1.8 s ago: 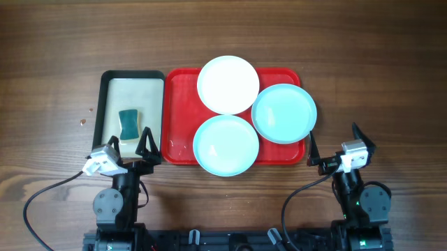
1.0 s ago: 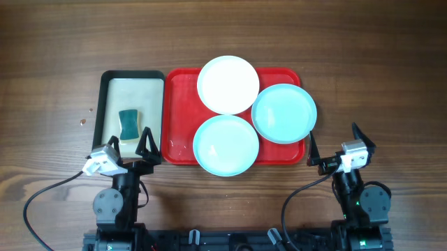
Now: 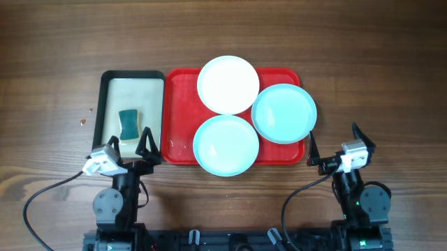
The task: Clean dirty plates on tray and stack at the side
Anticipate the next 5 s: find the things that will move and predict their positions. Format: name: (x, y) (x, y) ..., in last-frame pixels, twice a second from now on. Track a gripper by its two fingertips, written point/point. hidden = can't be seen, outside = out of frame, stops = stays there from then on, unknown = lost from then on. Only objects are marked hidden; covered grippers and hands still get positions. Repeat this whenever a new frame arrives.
robot's left gripper: (114, 139)/(145, 129) (114, 139)/(145, 129) (110, 136)/(143, 125) (95, 104)/(135, 89) (123, 110)/(146, 102) (121, 106)/(141, 98) (118, 104)/(138, 97) (117, 114)/(134, 109) (120, 125)/(133, 120) (122, 131)/(132, 128) (127, 132)/(130, 131)
robot's right gripper: (311, 132)/(351, 123) (313, 130)/(349, 125) (323, 124)/(360, 119) (312, 74)/(350, 72) (260, 78)/(277, 76) (256, 78)/(263, 76) (258, 79)/(260, 79) stops

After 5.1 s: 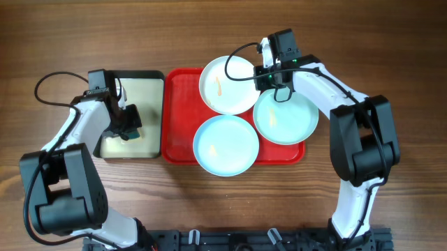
green and yellow sponge: (129, 126) (129, 124) (125, 113) (128, 112) (132, 117) (134, 119) (131, 111) (137, 100) (150, 91) stops
robot's left gripper: (126, 133)/(133, 131) (131, 133)/(131, 133) (118, 107)/(118, 107) (128, 114)/(128, 114) (132, 125)/(135, 124) (132, 125)/(135, 124) (134, 124)/(134, 124) (127, 91)/(127, 91) (149, 89)/(149, 89) (153, 90)/(153, 90) (144, 92)/(145, 92)

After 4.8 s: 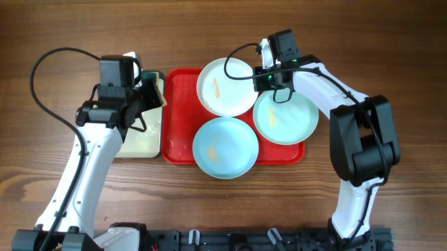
green and yellow sponge: (153, 91) (151, 97) (151, 101) (152, 103) (150, 100) (147, 96) (157, 78) (190, 79) (203, 89) (204, 97) (208, 91)
white plate: (227, 87) (227, 87) (227, 87) (227, 87) (227, 87) (226, 88) (218, 91) (215, 93) (216, 94) (217, 94) (213, 98)
robot's left gripper: (149, 91)/(149, 91) (144, 95)/(144, 95) (148, 104)/(148, 104) (148, 104)/(148, 104) (148, 104)/(148, 104) (145, 99)/(145, 99) (149, 71)/(149, 71) (196, 84)/(196, 84) (197, 89)/(197, 89) (201, 98)/(201, 98) (221, 92)/(221, 92)
robot's right gripper: (256, 81)/(256, 81) (256, 81)/(256, 81) (256, 81)/(256, 81) (256, 81)/(256, 81) (256, 81)/(256, 81) (256, 81)/(256, 81) (246, 83)/(246, 83) (243, 85)/(244, 85) (244, 85)/(244, 85) (244, 86)/(244, 86) (238, 89)/(238, 89)

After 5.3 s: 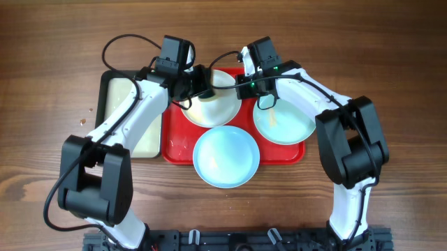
green and yellow sponge: (204, 85) (193, 102) (205, 99) (208, 86) (145, 111) (127, 132) (119, 138) (117, 138) (122, 132) (128, 125) (129, 123)
white plate: (211, 98) (211, 98) (213, 98) (213, 98) (212, 98) (212, 98) (212, 98) (212, 98) (210, 86) (206, 71) (168, 72)
robot's left gripper: (202, 86)/(202, 86) (190, 105)/(190, 105) (200, 102)/(200, 102) (208, 88)/(208, 88) (136, 113)/(136, 113) (123, 135)/(123, 135) (114, 141)/(114, 141) (111, 142)/(111, 142) (111, 139)/(111, 139) (125, 124)/(125, 124) (124, 124)/(124, 124)
robot's right gripper: (238, 89)/(238, 89) (238, 89)/(238, 89) (240, 89)/(240, 89) (240, 89)/(240, 88) (240, 89)/(240, 89) (240, 88)/(240, 88) (240, 88)/(240, 88) (240, 88)/(240, 88) (241, 83)/(241, 83) (239, 60)/(240, 60) (197, 61)/(197, 61)

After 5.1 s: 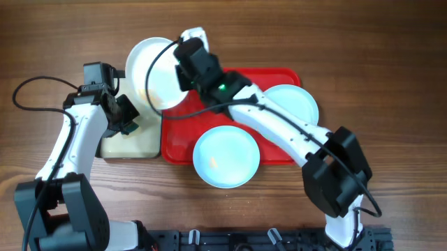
white plate: (159, 73) (150, 69) (139, 63) (131, 57) (132, 57) (132, 56) (145, 59) (177, 67) (209, 75) (215, 72) (219, 72)
robot's right gripper: (190, 61)/(190, 61) (177, 54)/(177, 54) (157, 53)/(158, 53) (145, 36)/(145, 35) (142, 35)/(142, 35) (142, 35)/(142, 35) (142, 35)/(142, 35) (176, 46)/(176, 45) (238, 54)/(238, 54) (260, 50)/(260, 50) (246, 53)/(247, 53)

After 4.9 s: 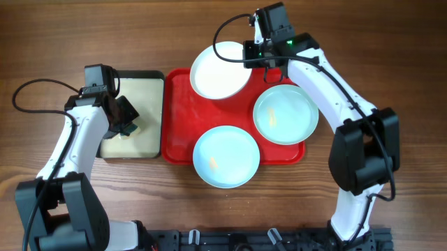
white plate: (221, 70) (212, 79) (209, 88) (209, 92) (209, 96) stops
robot's right gripper: (249, 54)/(249, 54) (239, 75)/(239, 75) (237, 82)/(238, 82) (233, 82)/(243, 81) (235, 92)/(261, 89) (238, 102)/(259, 100) (244, 111)/(261, 110) (248, 138)/(263, 136) (249, 149)/(258, 147) (229, 84)/(246, 80) (231, 74)/(243, 71)

